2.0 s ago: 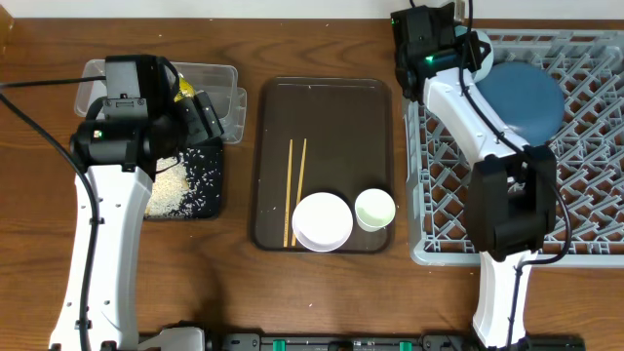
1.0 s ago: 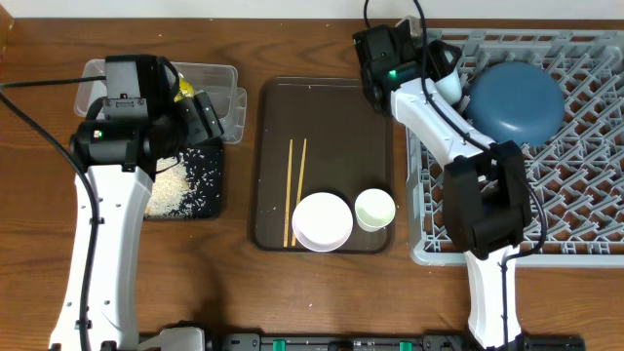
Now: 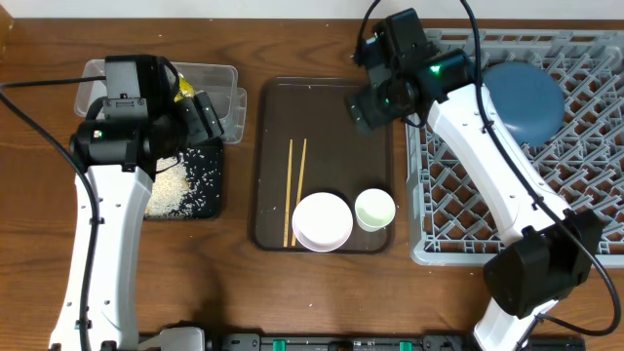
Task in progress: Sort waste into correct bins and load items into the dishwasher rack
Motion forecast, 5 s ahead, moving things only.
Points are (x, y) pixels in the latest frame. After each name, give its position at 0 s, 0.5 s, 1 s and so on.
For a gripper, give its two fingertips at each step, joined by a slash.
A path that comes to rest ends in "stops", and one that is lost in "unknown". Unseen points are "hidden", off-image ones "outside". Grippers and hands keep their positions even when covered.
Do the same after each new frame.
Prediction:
pale pink bowl: (322, 221) (322, 221) (322, 221) (372, 177) (422, 134) (470, 124) (488, 115) (495, 106) (507, 103) (498, 111) (486, 123)
robot's right gripper: (351, 116)/(390, 99) (321, 177)/(346, 159) (324, 204)/(340, 191) (332, 194)/(332, 194) (438, 109)/(438, 109) (509, 114)/(509, 114) (525, 122)/(525, 122) (592, 70)/(592, 70) (536, 108)/(536, 108) (513, 108)/(513, 108) (495, 109)/(495, 109)

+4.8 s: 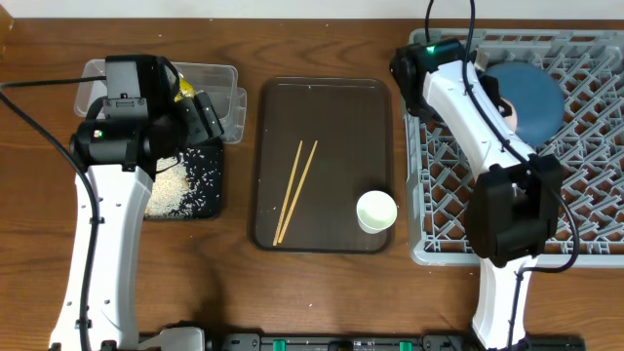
pale pink bowl: (492, 116) (477, 133) (461, 149) hidden hidden hidden (451, 159) stops
wooden chopstick: (297, 192) (297, 192) (297, 192) (297, 192) (297, 192) (297, 192) (297, 192) (324, 170) (358, 142) (391, 115) (425, 133)
wooden chopstick: (288, 193) (288, 193) (288, 193) (288, 193) (288, 193) (288, 193) (288, 193) (281, 189) (273, 184) (265, 179) (263, 178)
robot's right gripper: (508, 110)/(508, 110) (484, 113)/(484, 113) (438, 140)/(458, 121) (421, 130)/(453, 110) (363, 146)/(400, 131) (319, 135)/(346, 128) (292, 159)/(313, 156) (296, 185)/(309, 183) (304, 184)/(304, 184) (368, 101)/(368, 101) (423, 123)/(423, 123)

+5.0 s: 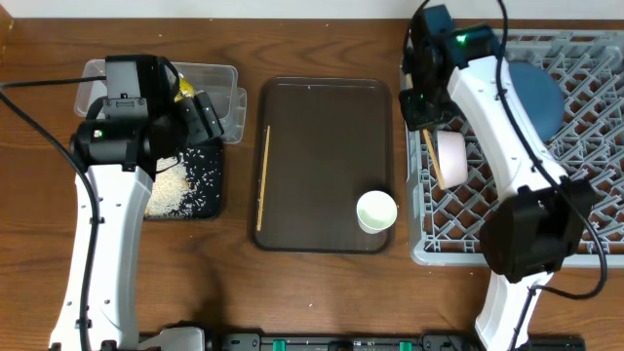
wooden chopstick: (425, 133) (425, 142) (429, 157) stops
wooden chopstick: (263, 178) (263, 178) (263, 178) (263, 178) (263, 178) (263, 178) (289, 173) (351, 146) (423, 119) (426, 136) (427, 147)
robot's right gripper: (423, 123)/(423, 123) (423, 130)/(428, 129) (400, 96)/(418, 95) (289, 125)/(305, 121) (262, 150)/(276, 147) (267, 163)/(277, 160) (281, 168)/(281, 168) (347, 102)/(347, 102) (420, 103)/(420, 103) (422, 118)/(422, 118) (431, 120)/(431, 120)

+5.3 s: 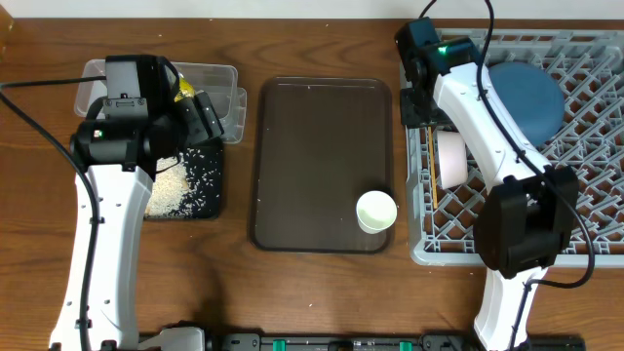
pale green cup: (376, 212) (376, 212) (376, 212) (376, 212) (376, 212) (375, 210) (361, 188) (327, 132) (314, 113) (308, 110) (311, 106)
robot's left gripper: (176, 123)/(219, 108) (176, 123)/(219, 108) (260, 134)/(295, 134) (336, 174)/(369, 184) (359, 191)/(383, 201) (366, 199)/(377, 204) (357, 178)/(358, 178) (310, 132)/(310, 132) (295, 117)/(295, 117) stops
robot's right gripper: (421, 120)/(441, 119) (396, 109)/(422, 106) (422, 90)/(467, 90) (427, 92)/(481, 93) (427, 91)/(481, 93) (427, 91)/(481, 92) (403, 85)/(451, 88) (352, 100)/(372, 97) (338, 108)/(340, 97) (307, 121)/(306, 106) (305, 117)/(306, 107)

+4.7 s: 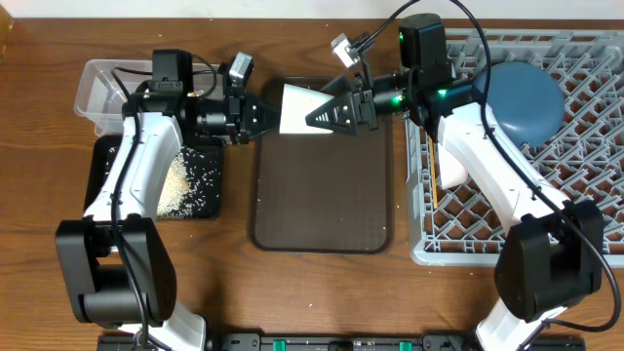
pale green cup: (308, 110) (312, 103) (390, 107) (497, 172) (514, 192) (507, 198) (502, 202) stops
robot's left gripper: (292, 116)/(292, 116) (292, 119)/(293, 114) (267, 121)/(288, 112) (240, 122)/(270, 113) stops
robot's right gripper: (306, 119)/(306, 107) (307, 112)/(309, 104) (390, 104)/(407, 109) (497, 180)/(531, 193) (508, 184)/(540, 196) (488, 180)/(532, 196) (502, 157)/(551, 174) (527, 173)/(601, 190) (537, 199)/(620, 205) (467, 188)/(526, 182) (446, 200)/(499, 189)

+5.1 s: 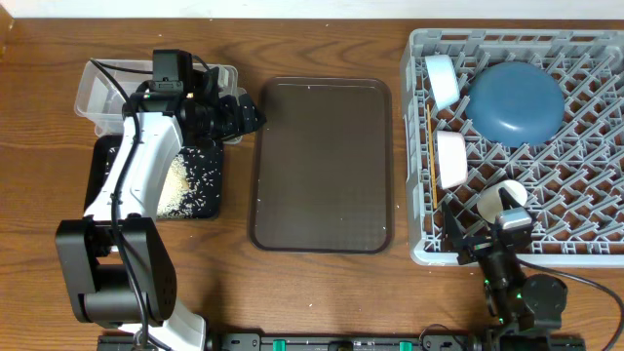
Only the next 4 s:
robot's left gripper: (237, 122)/(268, 113) (237, 122)/(268, 113) (237, 122)/(268, 113) (231, 123)/(263, 114) (213, 104)/(257, 119) (199, 191)/(244, 202) (187, 198)/(235, 207) stops

